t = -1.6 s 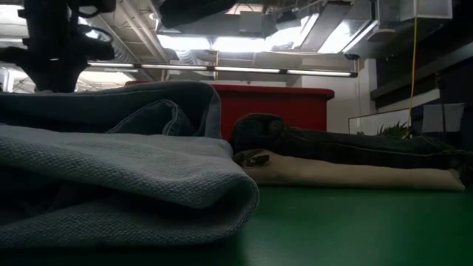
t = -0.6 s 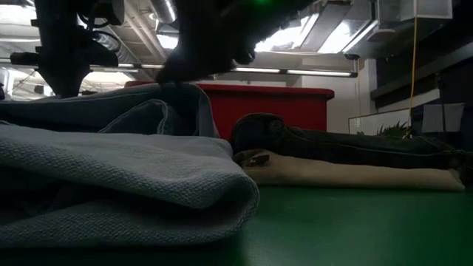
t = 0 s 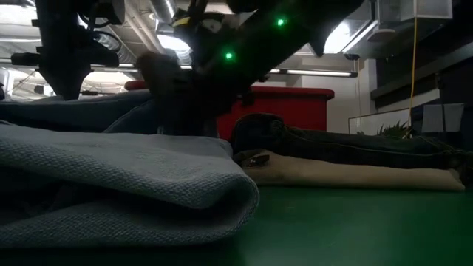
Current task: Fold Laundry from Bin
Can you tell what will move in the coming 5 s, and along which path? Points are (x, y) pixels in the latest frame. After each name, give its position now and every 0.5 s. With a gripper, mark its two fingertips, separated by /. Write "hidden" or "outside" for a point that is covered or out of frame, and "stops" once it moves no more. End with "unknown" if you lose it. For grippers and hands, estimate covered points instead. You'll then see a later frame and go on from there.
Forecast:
light blue jeans: (112, 171) (113, 172) (114, 173) (115, 174) (116, 174) (116, 174) (116, 174) (116, 174) (116, 177) (116, 180) (116, 182)
left gripper: (67, 108)/(72, 108) (65, 108)/(70, 108) (63, 108)/(68, 108) (61, 108)/(67, 108) (54, 109)/(60, 109) (44, 109)/(50, 109) (44, 91)/(52, 90) (83, 77)/(87, 76) (70, 100)/(77, 100) (34, 134)/(43, 134) (19, 131)/(29, 131)
right gripper: (166, 144)/(173, 146) (184, 150)/(191, 152) (203, 157)/(209, 158) (211, 158)/(217, 158) (207, 149)/(213, 150) (206, 131)/(212, 133) (203, 91)/(208, 93) (199, 85)/(203, 87) (202, 125)/(208, 126) (205, 158)/(213, 159) (200, 144)/(206, 145)

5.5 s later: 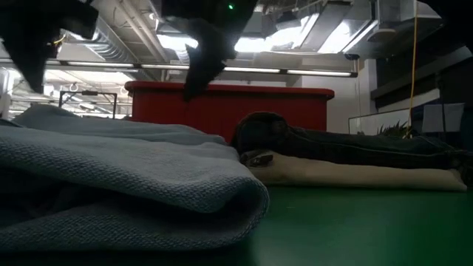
light blue jeans: (116, 182) (116, 182) (117, 188) (111, 188) (111, 188) (111, 188) (114, 190) (121, 191) stops
left gripper: (35, 94)/(41, 93) (78, 92)/(86, 91) (54, 149)/(63, 149) (60, 143)/(69, 143) (84, 115)/(93, 113) (69, 123)/(77, 122) (13, 146)/(23, 146) (5, 138)/(13, 138) (0, 115)/(0, 115) outside outside
right gripper: (183, 100)/(188, 101) (178, 110)/(184, 112) (182, 152)/(188, 153) (187, 147)/(192, 148) (207, 129)/(212, 130) (208, 135)/(214, 136) (199, 155)/(208, 156) (201, 138)/(210, 139) (209, 100)/(221, 102) outside outside

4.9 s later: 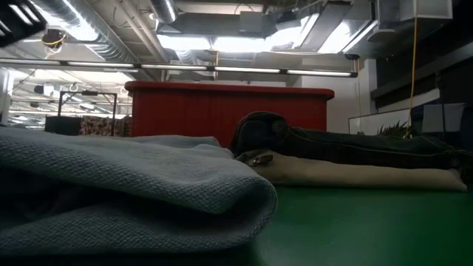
light blue jeans: (121, 191) (121, 191) (119, 191) (109, 188) (106, 183) (108, 187) (108, 183) (105, 124) (107, 97) (112, 92) (114, 98)
right gripper: outside outside (186, 107)/(245, 100) (175, 153)/(213, 183) (169, 146)/(194, 179) (174, 191)/(203, 244) (176, 203)/(185, 225) (161, 73)/(172, 84) outside outside outside

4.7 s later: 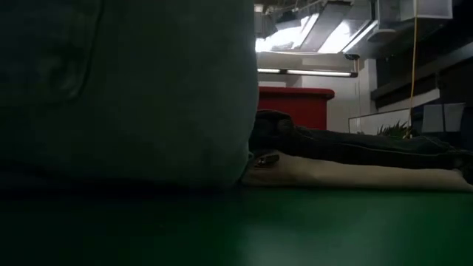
light blue jeans: (115, 90) (113, 103) (112, 119) (108, 135) (107, 138) (107, 138) (107, 138) (100, 140) (104, 142) (108, 144) (109, 145)
left gripper: outside outside (16, 75)/(25, 75) (21, 116)/(30, 116) (25, 130)/(37, 130) (36, 118)/(48, 118) (48, 102)/(59, 102) (38, 134)/(52, 134) (50, 132)/(71, 133) (61, 130)/(90, 131) (89, 112)/(109, 116)
right gripper: outside outside (192, 75)/(199, 77) (194, 113)/(200, 114) (191, 125)/(199, 126) (196, 121)/(203, 122) (204, 115)/(209, 117) (178, 123)/(186, 125) (189, 136)/(198, 139) (199, 150)/(210, 152) (194, 142)/(204, 145)

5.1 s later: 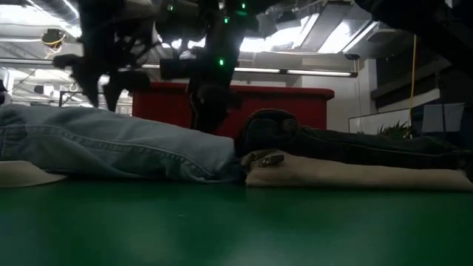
left gripper: (96, 108)/(112, 112) (87, 103)/(101, 102) (64, 112)/(77, 110) (41, 120)/(53, 119) (33, 128)/(46, 127) (49, 134)/(64, 134) (65, 141)/(82, 140) (66, 148)/(83, 148) (92, 120)/(103, 119) (76, 89)/(82, 87) (63, 83)/(69, 81)
right gripper: (192, 139)/(202, 143) (194, 127)/(205, 129) (197, 131)/(208, 135) (199, 134)/(211, 140) (201, 139)/(213, 145) (203, 146)/(213, 150) (206, 152)/(214, 155) (213, 158)/(221, 161) (222, 148)/(230, 149) (219, 134)/(230, 134) (211, 128)/(223, 129)

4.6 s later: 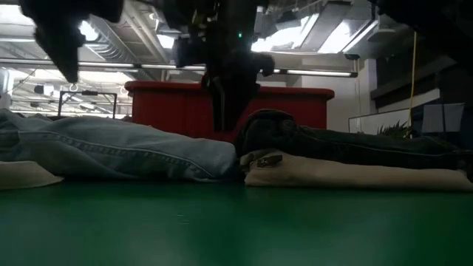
left gripper: (70, 83)/(76, 81) (61, 83)/(67, 82) (51, 83)/(59, 82) (42, 83)/(50, 82) (17, 95)/(40, 99) (2, 104)/(32, 108) (1, 107)/(27, 108) (0, 110)/(22, 108) (2, 129)/(21, 126) (4, 151)/(22, 148) (7, 159)/(23, 157)
right gripper: (217, 132)/(229, 132) (209, 127)/(222, 128) (201, 123)/(215, 125) (192, 119)/(208, 121) (189, 122)/(201, 126) (186, 132)/(195, 137) (181, 152)/(190, 158) (177, 173)/(186, 178) (176, 177)/(185, 181) (177, 176)/(184, 180) (177, 167)/(184, 170)

